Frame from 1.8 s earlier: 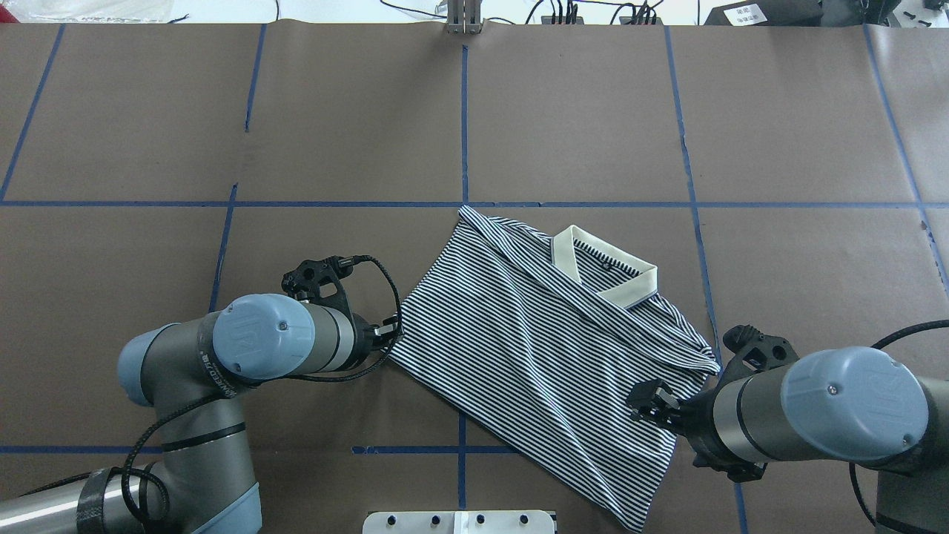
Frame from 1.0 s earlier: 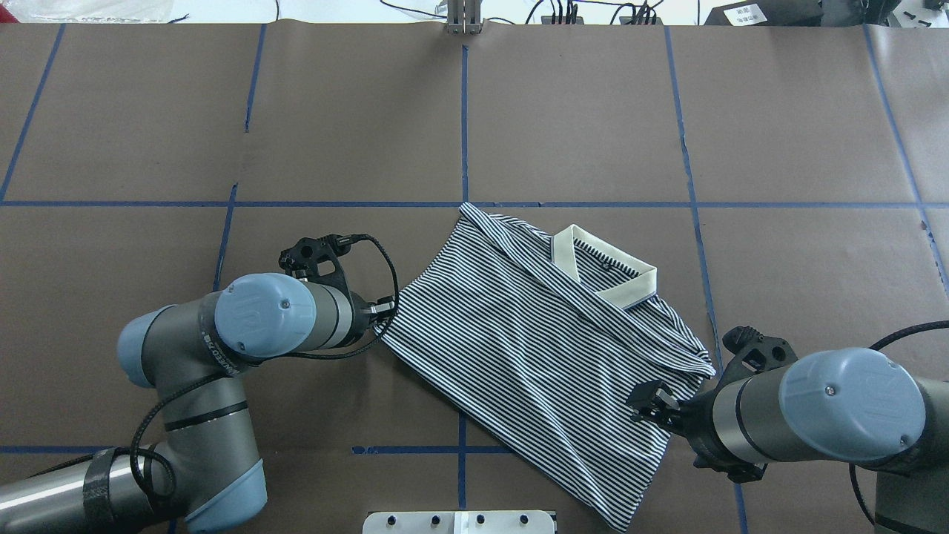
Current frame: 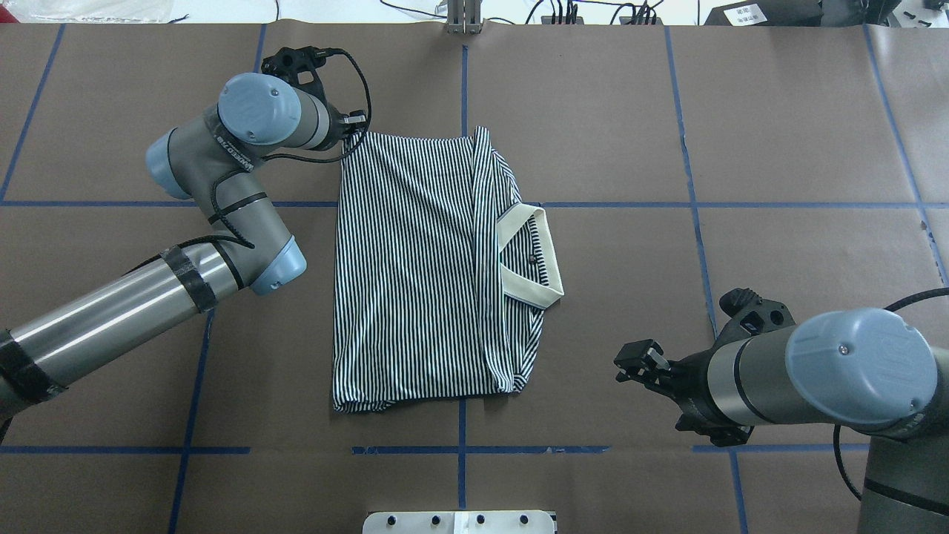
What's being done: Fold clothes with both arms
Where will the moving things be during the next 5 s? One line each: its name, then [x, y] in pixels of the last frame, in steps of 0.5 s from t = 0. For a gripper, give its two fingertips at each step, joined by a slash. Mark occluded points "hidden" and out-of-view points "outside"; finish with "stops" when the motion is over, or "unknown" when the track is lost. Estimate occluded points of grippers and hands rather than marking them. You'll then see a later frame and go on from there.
robot's left gripper: [346, 136]/[348, 136] [349, 134]/[370, 129] [320, 163]/[340, 157] [315, 168]/[336, 162] [316, 169]/[337, 163] [317, 169]/[338, 163] [318, 168]/[339, 161] [309, 174]/[331, 167] [304, 180]/[325, 173] stops
robot's right gripper: [622, 378]/[677, 421] [567, 333]/[618, 374] [494, 336]/[552, 355] [477, 369]/[536, 373] [484, 384]/[542, 381] [536, 378]/[593, 373] [566, 383]/[624, 375] [498, 340]/[556, 333] [484, 321]/[539, 315] [501, 315]/[554, 308] [549, 299]/[603, 289]

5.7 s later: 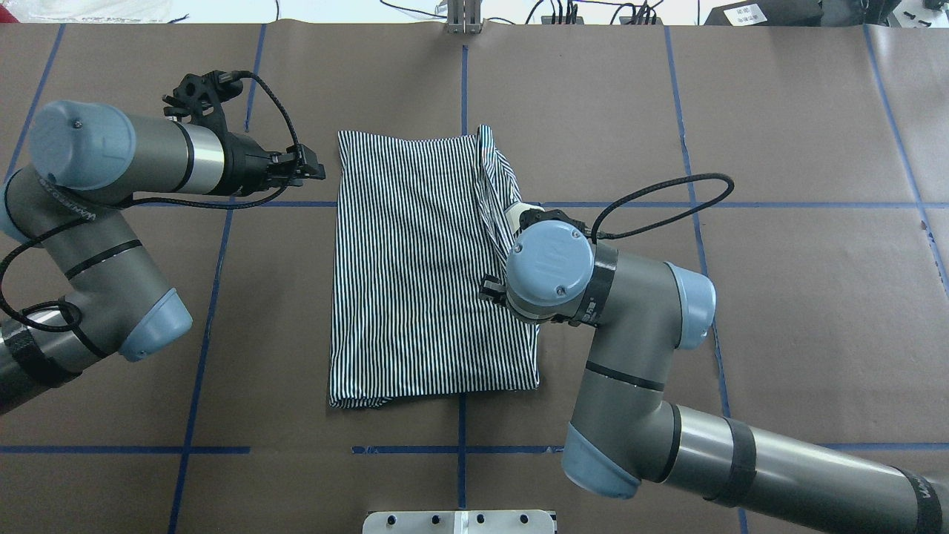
striped shirt with white collar: [437, 268] [437, 268] [437, 268] [437, 268] [437, 268] [437, 267] [437, 267] [437, 267] [437, 267] [438, 269] [449, 286]
robot's left gripper: [303, 179]/[324, 172] [300, 180]/[321, 173] [298, 181]/[320, 174] [298, 181]/[319, 174] [294, 183]/[315, 176] [284, 188]/[305, 181] [275, 230]/[297, 218] [317, 338]/[341, 322] [329, 392]/[354, 377] [327, 400]/[351, 386] [339, 395]/[339, 395]
robot's right gripper: [502, 302]/[555, 317] [488, 326]/[525, 353] [497, 349]/[533, 377] [497, 360]/[532, 388] [509, 371]/[519, 379] [509, 361]/[512, 363] [511, 360]/[513, 363] [511, 367]/[514, 369] stops

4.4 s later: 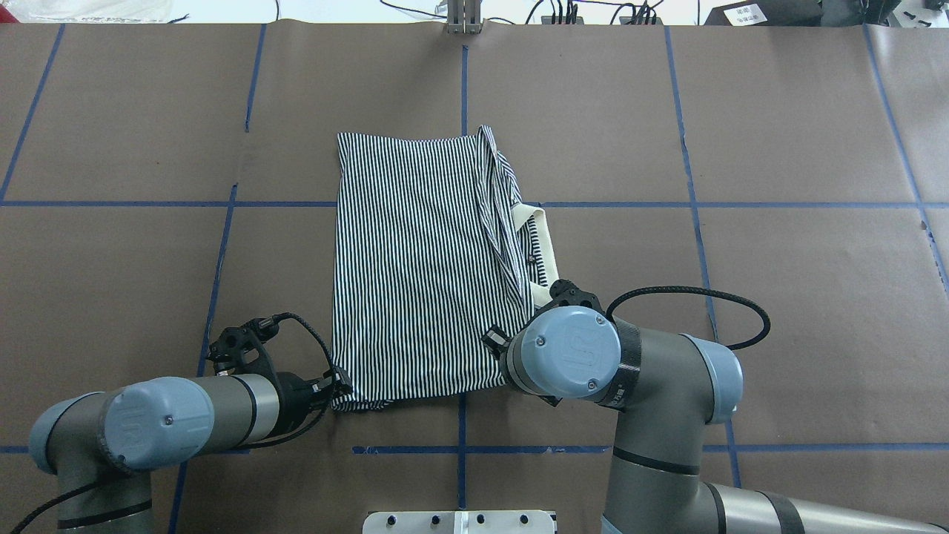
striped shirt with white collar: [437, 267] [448, 285] [459, 302] [466, 307] [463, 269] [466, 260] [466, 250] stops
robot's left gripper: [327, 399]/[352, 386] [338, 395]/[339, 395] [347, 400]/[348, 399] [358, 397]/[358, 397] [355, 294]/[355, 293] [360, 264]/[361, 264] [365, 200]/[366, 199] [337, 131]/[360, 124] [346, 165]/[364, 159] [395, 244]/[395, 244] [393, 291]/[393, 291]
robot's right gripper: [511, 368]/[514, 371] [513, 369]/[515, 371] [524, 387]/[527, 389] [549, 414]/[552, 417] [549, 312]/[552, 315] [525, 219]/[527, 222] [505, 177]/[509, 180] [507, 129]/[530, 148] [518, 114]/[559, 149] [532, 121]/[574, 157] [533, 121]/[575, 158]

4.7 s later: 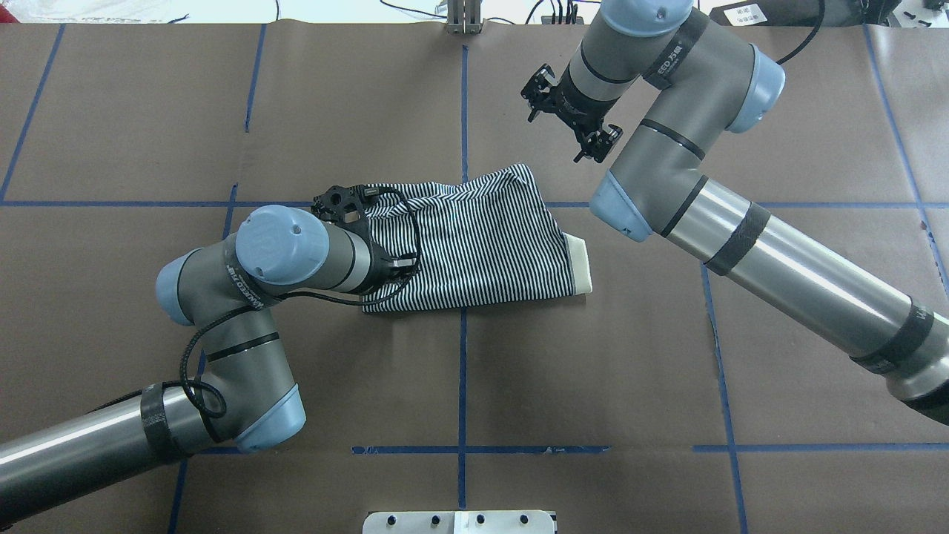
robot's left gripper: [402, 278]/[402, 278] [380, 296]/[380, 296] [363, 293]/[364, 293] [360, 256]/[361, 256] [382, 248]/[382, 248] [380, 244]/[380, 244] [391, 201]/[392, 201] [375, 127]/[376, 127] [344, 112]/[344, 111] [208, 106]/[208, 106] outside
robot's right gripper: [533, 121]/[575, 158] [534, 121]/[576, 158] [537, 123]/[579, 160] [540, 125]/[582, 161] [547, 130]/[589, 166] [549, 132]/[591, 169] [553, 134]/[596, 171] [555, 135]/[598, 172] [575, 133]/[619, 168] [701, 109]/[753, 134] [875, 136]/[930, 145]

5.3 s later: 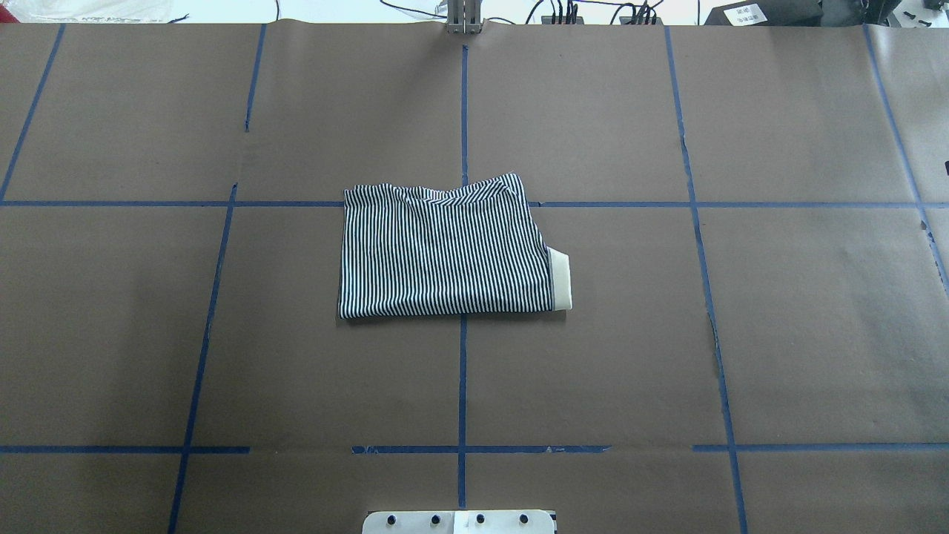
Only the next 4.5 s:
robot's right gripper: [946, 170]/outside outside outside stops

